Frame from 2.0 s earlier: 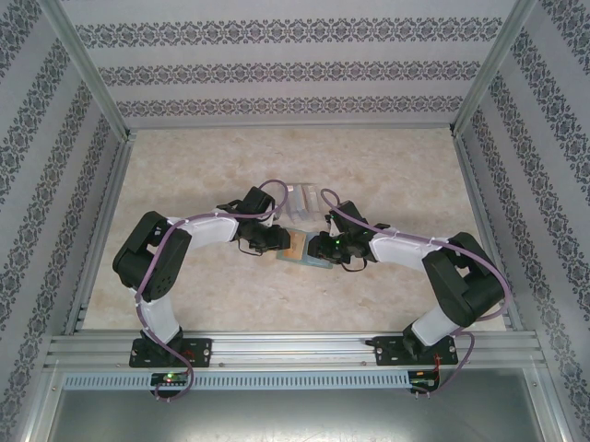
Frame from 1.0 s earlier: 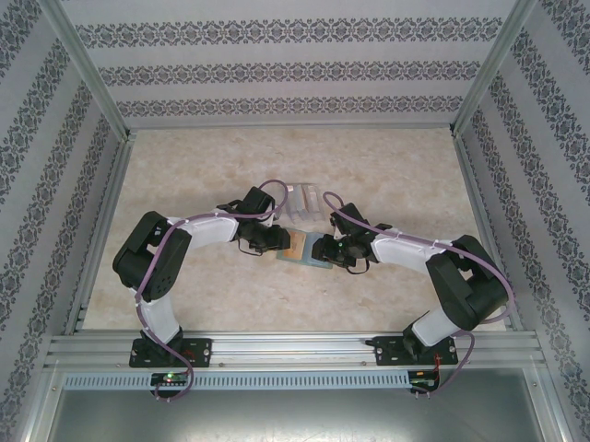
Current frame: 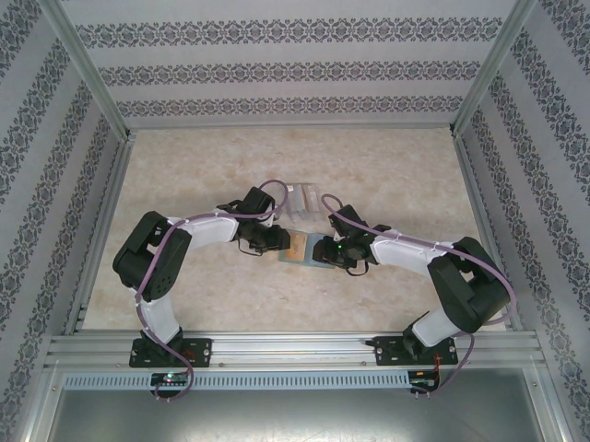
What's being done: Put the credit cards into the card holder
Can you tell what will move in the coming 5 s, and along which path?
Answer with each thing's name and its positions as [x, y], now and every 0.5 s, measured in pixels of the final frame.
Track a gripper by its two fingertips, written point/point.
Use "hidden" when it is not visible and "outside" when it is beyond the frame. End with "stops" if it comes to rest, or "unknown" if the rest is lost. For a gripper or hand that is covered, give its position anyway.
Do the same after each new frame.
teal card holder: [308, 249] [308, 249] [309, 249] [309, 250] [307, 248] [300, 245] [289, 241] stops
orange credit card: [295, 246] [296, 246] [297, 247] [297, 247] [294, 246] [286, 243] [275, 239] stops
robot's left gripper: [279, 248]/[288, 247] [279, 249]/[288, 247] [279, 249]/[288, 247] [280, 249]/[288, 247] [281, 249]/[289, 247] [280, 249]/[289, 247] [255, 237]/[262, 234] [249, 238]/[258, 233] [239, 230]/[248, 225] [240, 227]/[250, 221] [271, 233]/[284, 230]
robot's right gripper: [317, 257]/[328, 260] [318, 257]/[329, 260] [318, 257]/[331, 261] [321, 258]/[330, 261] [305, 255]/[316, 257] [292, 249]/[302, 251] [279, 240]/[288, 242] [268, 236]/[278, 238] [251, 224]/[260, 226] [253, 201]/[262, 202] [314, 207]/[323, 210]

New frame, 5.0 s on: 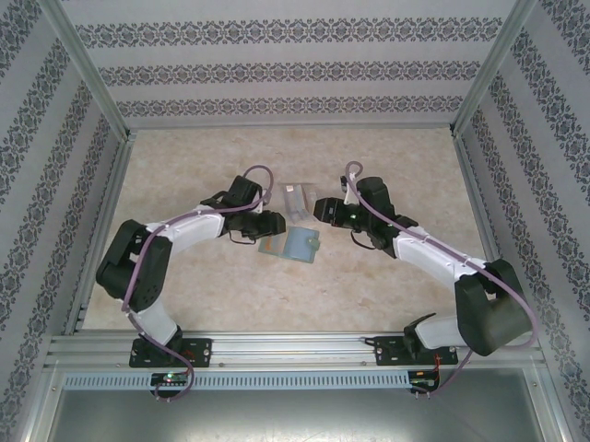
teal card holder: [289, 241] [290, 242] [299, 243] [301, 247] [295, 244] [278, 241] [271, 239] [274, 240] [284, 244] stops
orange credit card: [275, 239] [277, 239] [286, 239] [288, 241] [282, 239] [265, 236] [258, 235] [262, 235] [271, 241] stops
robot's left gripper: [272, 233]/[284, 230] [278, 238]/[280, 237] [295, 236]/[296, 236] [291, 246]/[291, 246] [279, 241]/[284, 239] [260, 236]/[269, 235] [243, 234]/[253, 233] [240, 234]/[250, 234] [257, 243]/[267, 240] [255, 199]/[279, 196] [281, 201]/[305, 203]
robot's right gripper: [314, 208]/[324, 210] [315, 209]/[325, 212] [317, 214]/[328, 216] [316, 218]/[327, 220] [314, 222]/[325, 224] [307, 235]/[318, 234] [307, 227]/[319, 227] [307, 203]/[320, 202] [305, 198]/[320, 198] [335, 193]/[365, 196] [350, 201]/[381, 205]

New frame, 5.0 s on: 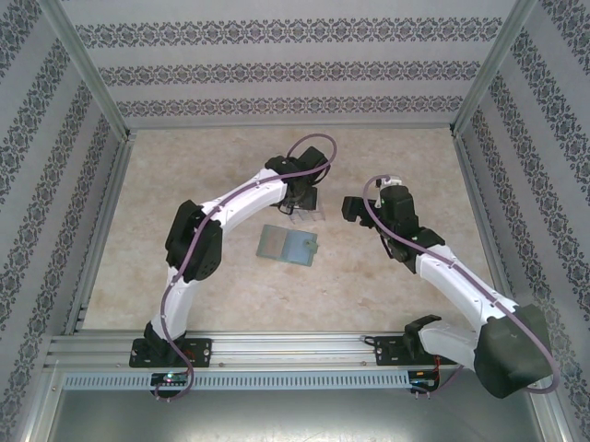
orange credit card: hidden hidden hidden hidden hidden hidden hidden [305, 191] [323, 190] [329, 186] [330, 183]
clear plastic card stand: [304, 203] [301, 202] [298, 202] [290, 201] stops
robot's left gripper: [281, 200]/[305, 203] [284, 198]/[307, 201] [277, 195]/[297, 200] [277, 193]/[287, 196] [281, 193]/[283, 194] [282, 191]/[282, 191] [290, 188]/[290, 188] [300, 194]/[300, 194] [313, 187]/[314, 186] stops
robot's right gripper: [350, 201]/[381, 205] [350, 200]/[380, 204] [350, 200]/[381, 203] [350, 200]/[381, 203] [352, 199]/[383, 203] [353, 199]/[385, 203] [357, 199]/[386, 207] [343, 186]/[354, 200] [333, 189]/[339, 200] [333, 182]/[334, 186] [333, 182]/[333, 182]

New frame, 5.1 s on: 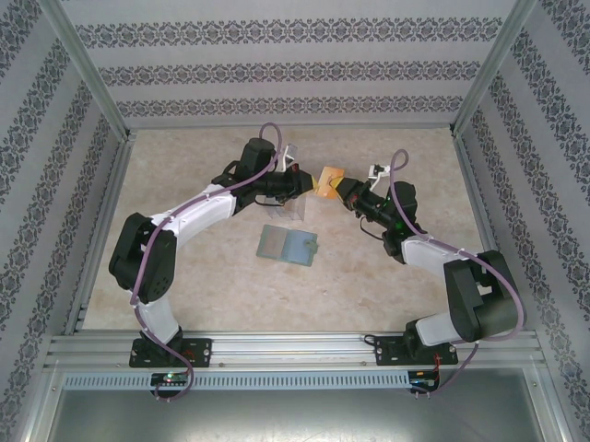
orange credit card: [330, 182] [303, 223] [293, 249] [291, 242] [290, 242] [286, 240] stops
robot's left gripper: [315, 186]/[315, 186] [269, 206]/[281, 200] [238, 240]/[259, 234] [242, 243]/[260, 239] [248, 242]/[259, 239] [250, 242]/[258, 239] [250, 242]/[258, 240] [249, 242]/[258, 240] [249, 242]/[257, 240] [249, 242]/[256, 240] [244, 241]/[258, 237]
robot's right gripper: [332, 183]/[332, 183] [305, 226]/[305, 226] [294, 247]/[294, 247] [292, 241]/[292, 241] [292, 242]/[292, 242] [289, 239]/[289, 239] [286, 241]/[286, 241] [284, 238]/[284, 238] [282, 238]/[282, 238] [280, 240]/[280, 240] [276, 234]/[282, 240]

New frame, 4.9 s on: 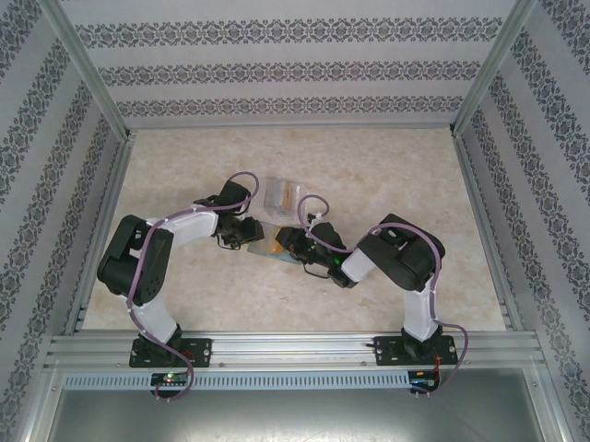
orange credit card: [280, 241] [287, 244] [283, 242] [282, 243] [286, 244] [287, 244] [281, 243] [273, 245] [265, 245] stops
robot's left gripper: [247, 242]/[259, 238] [238, 233]/[253, 229] [241, 242]/[255, 237] [242, 242]/[256, 238] [242, 243]/[256, 239] [242, 244]/[257, 240] [243, 244]/[253, 241] [243, 244]/[248, 242] [243, 244]/[248, 243] [242, 244]/[252, 240] [243, 241]/[259, 236]
robot's right gripper: [276, 235]/[280, 240] [284, 238]/[290, 244] [285, 242]/[285, 242] [278, 236]/[286, 242] [283, 238]/[294, 244] [289, 245]/[296, 247] [286, 243]/[286, 243] [280, 246]/[280, 246] [272, 245]/[272, 245] [275, 246]/[277, 247] [285, 242]/[293, 244]

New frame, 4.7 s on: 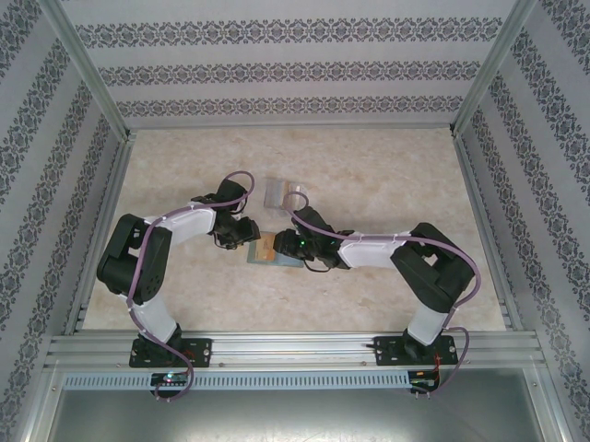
robot's left gripper: [242, 243]/[255, 239] [251, 240]/[272, 236] [246, 251]/[278, 250] [248, 252]/[272, 253] [248, 251]/[270, 252] [246, 244]/[274, 245] [248, 243]/[275, 239] [227, 246]/[251, 234] stops
robot's right gripper: [276, 245]/[284, 247] [299, 229]/[309, 232] [314, 219]/[330, 224] [319, 221]/[335, 226] [320, 224]/[337, 229] [299, 219]/[316, 222] [287, 240]/[305, 245] [277, 251]/[297, 259] [277, 251]/[295, 258] stops

